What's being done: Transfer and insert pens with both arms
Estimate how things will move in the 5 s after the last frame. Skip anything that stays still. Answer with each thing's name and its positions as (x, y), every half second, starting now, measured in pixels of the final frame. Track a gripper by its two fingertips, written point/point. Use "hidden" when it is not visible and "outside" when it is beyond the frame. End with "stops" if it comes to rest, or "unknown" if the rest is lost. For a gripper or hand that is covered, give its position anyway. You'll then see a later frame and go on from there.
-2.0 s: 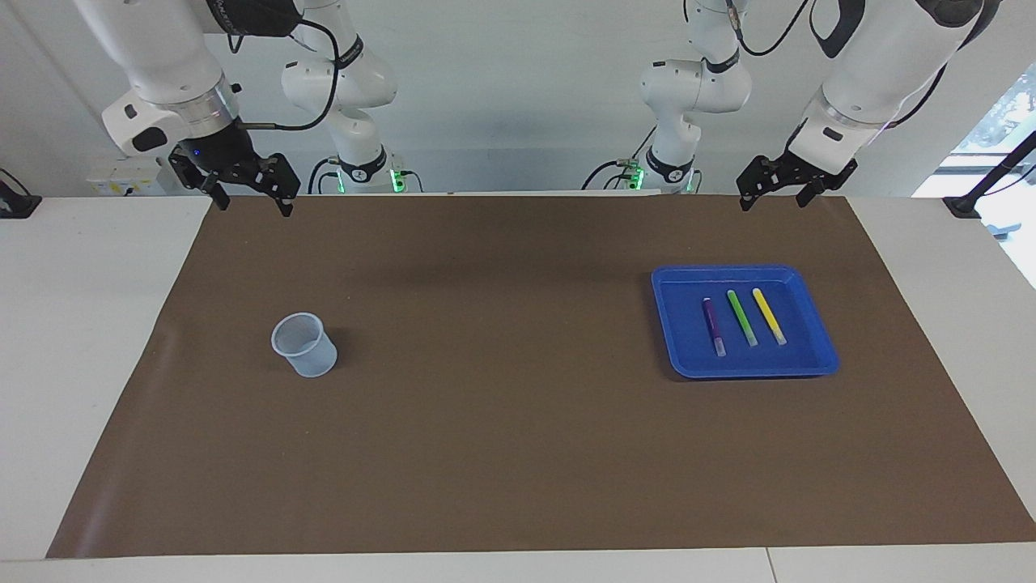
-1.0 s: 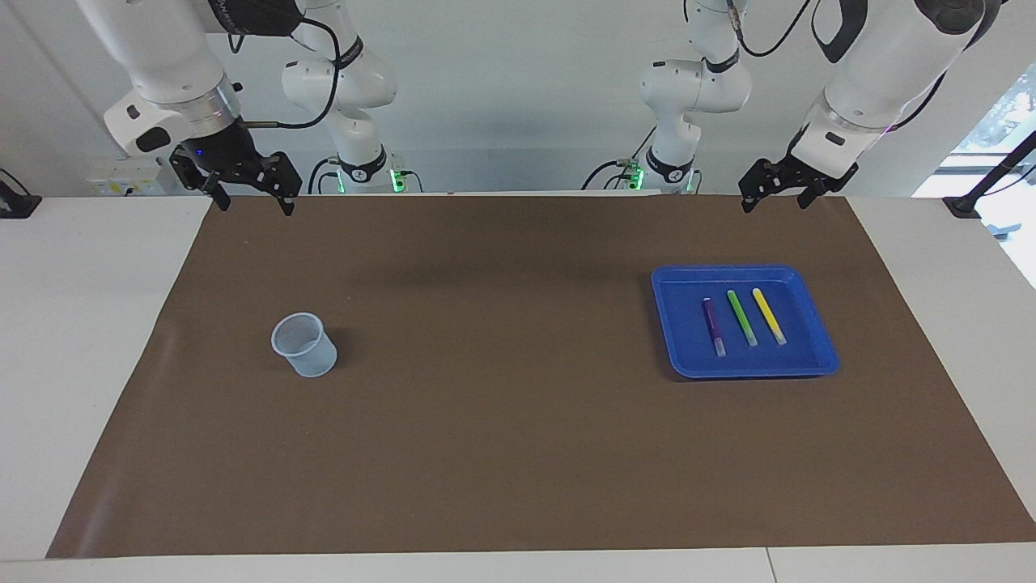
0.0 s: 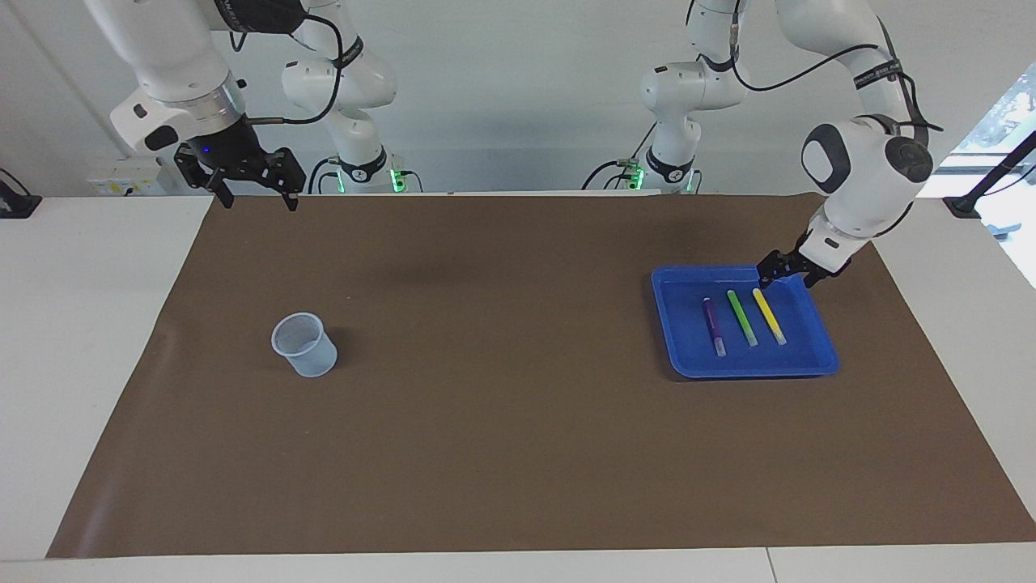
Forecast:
yellow pen: (769, 316) (769, 316) (769, 316) (769, 316) (770, 316) (771, 316) (772, 316) (781, 308) (765, 286) (672, 236) (617, 223)
robot's left gripper: (765, 286)/(807, 284) (763, 316)/(802, 313) (761, 317)/(796, 315) (759, 318)/(789, 316) (763, 319)/(784, 318) (767, 320)/(776, 319) (768, 320)/(775, 319) (778, 311)/(786, 311) (752, 284)/(759, 282) (670, 242)/(674, 237) (615, 228)/(615, 220)
robot's right gripper: (231, 203)/(291, 206) (235, 203)/(295, 206) (240, 203)/(300, 206) (241, 205)/(301, 207) (242, 206)/(302, 208) (242, 206)/(301, 208) (242, 206)/(301, 208) (241, 207)/(301, 209) (253, 209)/(311, 208) (279, 208)/(335, 202) (351, 197)/(395, 174)

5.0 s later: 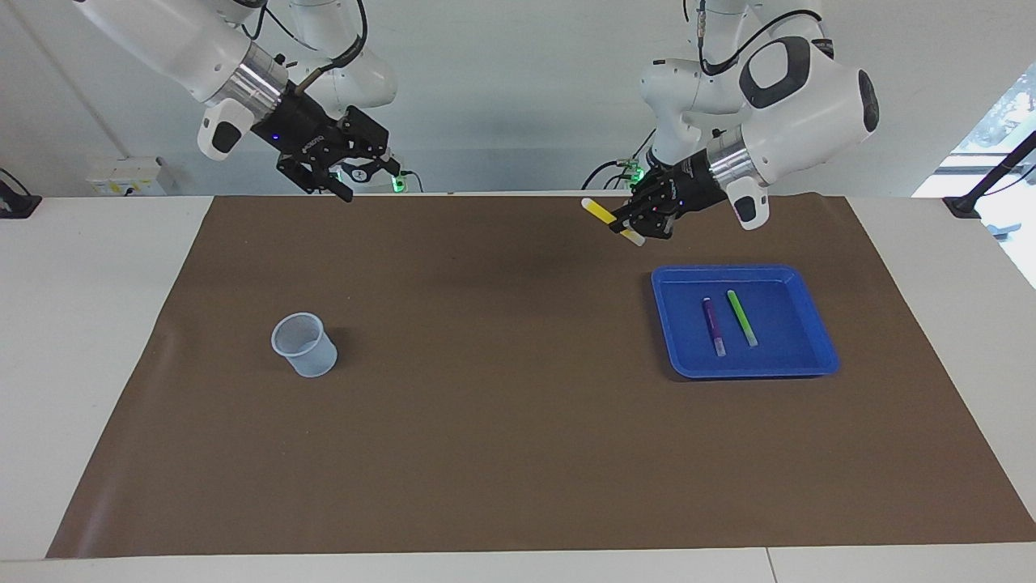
yellow pen: (612, 222) (569, 220) (555, 217) (537, 214) stops
robot's left gripper: (610, 229)/(610, 221) (571, 228)/(569, 219) (559, 227)/(555, 219) (539, 219)/(536, 211) stops
robot's right gripper: (357, 197)/(400, 172) (436, 198)/(475, 167) (471, 211)/(511, 182) (500, 230)/(543, 203) (497, 211)/(542, 184) (504, 216)/(550, 189) (502, 226)/(546, 202) (514, 225)/(540, 212) stops

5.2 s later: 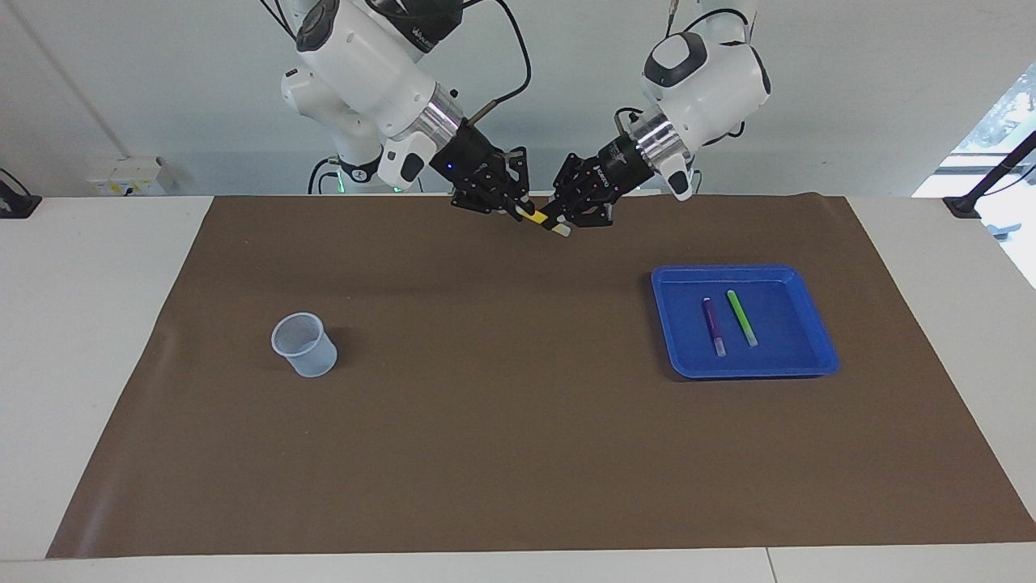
yellow pen: (542, 219) (490, 246) (435, 274) (342, 308) (314, 320) (290, 331) (296, 338) (300, 337) (306, 342) stops
robot's left gripper: (545, 226)/(541, 218) (545, 229)/(538, 215) (563, 235)/(542, 193) (608, 255)/(592, 221) (670, 270)/(669, 244) (706, 288)/(729, 273) (724, 311)/(761, 307) (731, 323)/(761, 322) (733, 325)/(754, 324) (739, 326)/(748, 326) (744, 326)/(751, 326)
robot's right gripper: (523, 217)/(532, 213) (511, 224)/(520, 220) (419, 268)/(429, 266) (315, 304)/(325, 301) (272, 310)/(282, 308) (276, 323)/(286, 320) (280, 328)/(290, 326) (274, 330)/(295, 325) (250, 327)/(303, 315) (227, 291)/(284, 285) (246, 252)/(304, 251)

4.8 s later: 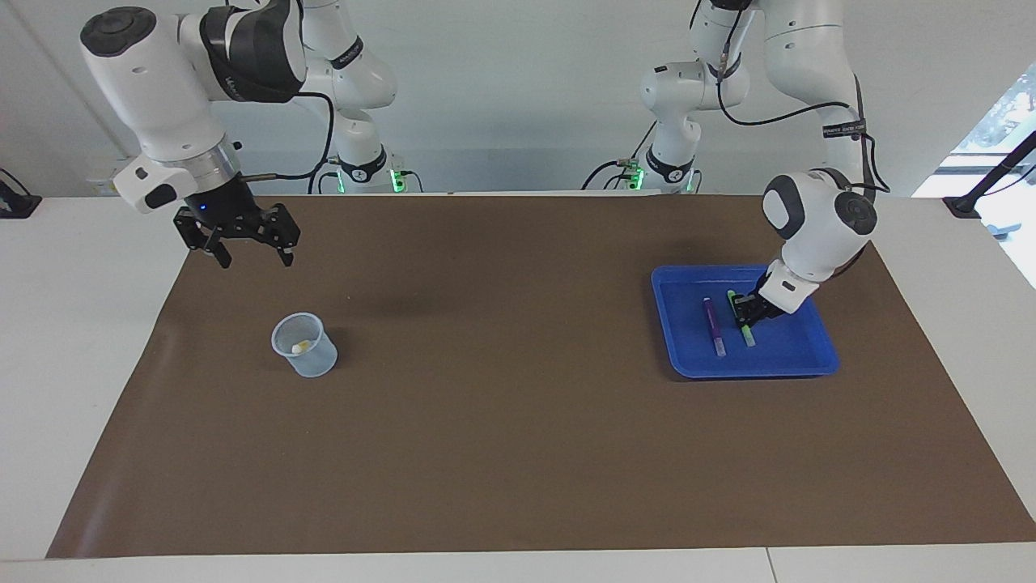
green pen: (741, 317) (751, 310) (748, 298) (710, 266) (649, 223) (593, 203) (568, 195) (543, 190) stops
robot's left gripper: (741, 326)/(747, 326) (750, 321)/(757, 321) (755, 305)/(762, 304) (716, 278)/(721, 275) (657, 231)/(658, 226) (600, 214)/(600, 207) (559, 203)/(558, 196) (545, 200)/(544, 193) stops
robot's right gripper: (229, 264)/(287, 263) (251, 235)/(309, 234) (248, 214)/(306, 214) (235, 209)/(294, 210) (227, 209)/(286, 211) (251, 207)/(308, 205) (343, 184)/(393, 167) (421, 170)/(469, 147) (482, 186)/(530, 164) (494, 183)/(542, 162) (494, 184)/(541, 164)

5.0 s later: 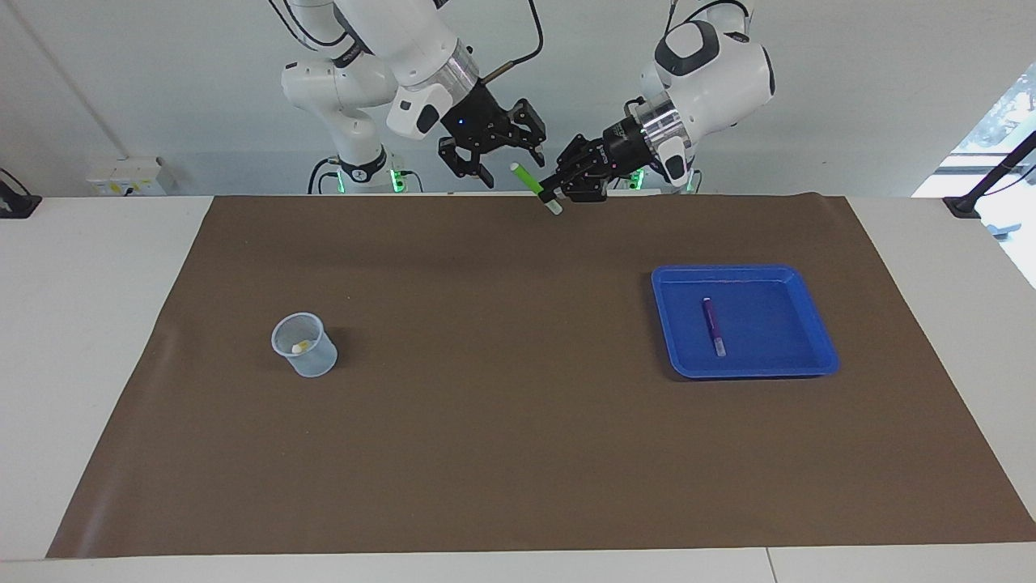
green pen: (536, 188) (537, 188) (536, 188) (529, 192) (424, 251) (360, 273) (312, 294) (294, 323) (300, 336) (304, 340) (311, 337)
robot's left gripper: (541, 197)/(540, 191) (543, 198)/(541, 191) (542, 198)/(540, 192) (546, 202)/(541, 183) (568, 211)/(558, 178) (612, 230)/(616, 210) (658, 257)/(679, 243) (682, 282)/(720, 278) (695, 311)/(736, 311) (689, 324)/(728, 324) (700, 328)/(713, 327)
robot's right gripper: (494, 184)/(541, 164) (497, 185)/(541, 166) (521, 179)/(531, 174) (508, 188)/(518, 184) (409, 243)/(420, 239) (319, 273)/(329, 270) (285, 289)/(296, 286) (278, 310)/(289, 307) (287, 327)/(297, 324) (284, 333)/(304, 328) (256, 329)/(309, 317)

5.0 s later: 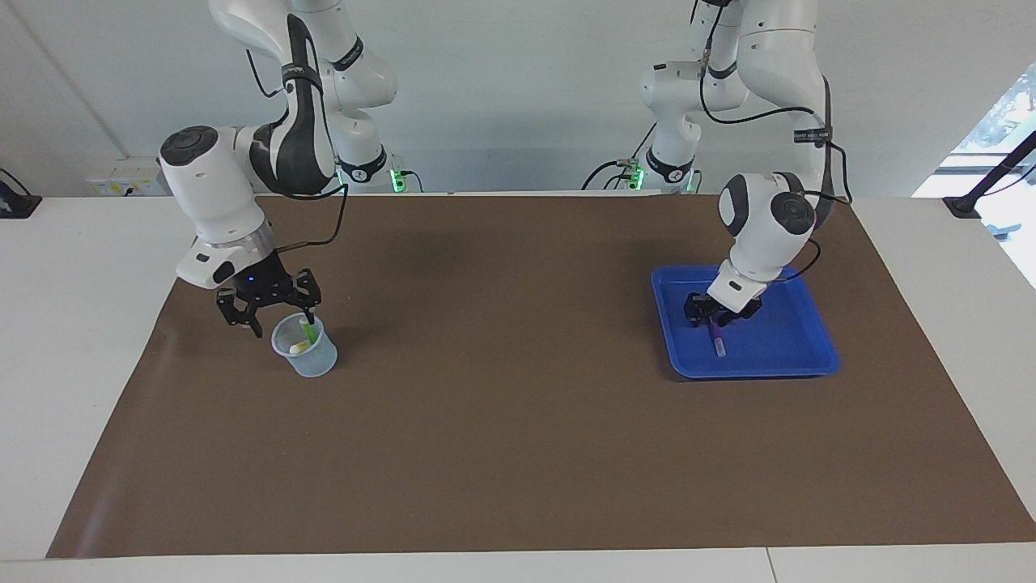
purple pen: (714, 327) (712, 327) (712, 327) (712, 328) (710, 329) (710, 329) (714, 329) (716, 326) (727, 309) (677, 277) (615, 242)
robot's left gripper: (699, 328)/(714, 327) (704, 328)/(709, 328) (705, 328)/(709, 328) (700, 327)/(719, 327) (694, 327)/(729, 326) (701, 328)/(724, 328) (708, 329)/(716, 329) (710, 326)/(718, 326) (721, 299)/(729, 299) (684, 262)/(688, 258) (620, 232)/(619, 225)
robot's right gripper: (256, 330)/(309, 318) (235, 281)/(292, 273) (217, 244)/(276, 240) (219, 237)/(279, 234) (230, 234)/(289, 232) (238, 226)/(297, 225) (239, 224)/(298, 223) (233, 219)/(293, 219) (232, 216)/(291, 216) (233, 217)/(292, 217) (264, 218)/(320, 214)

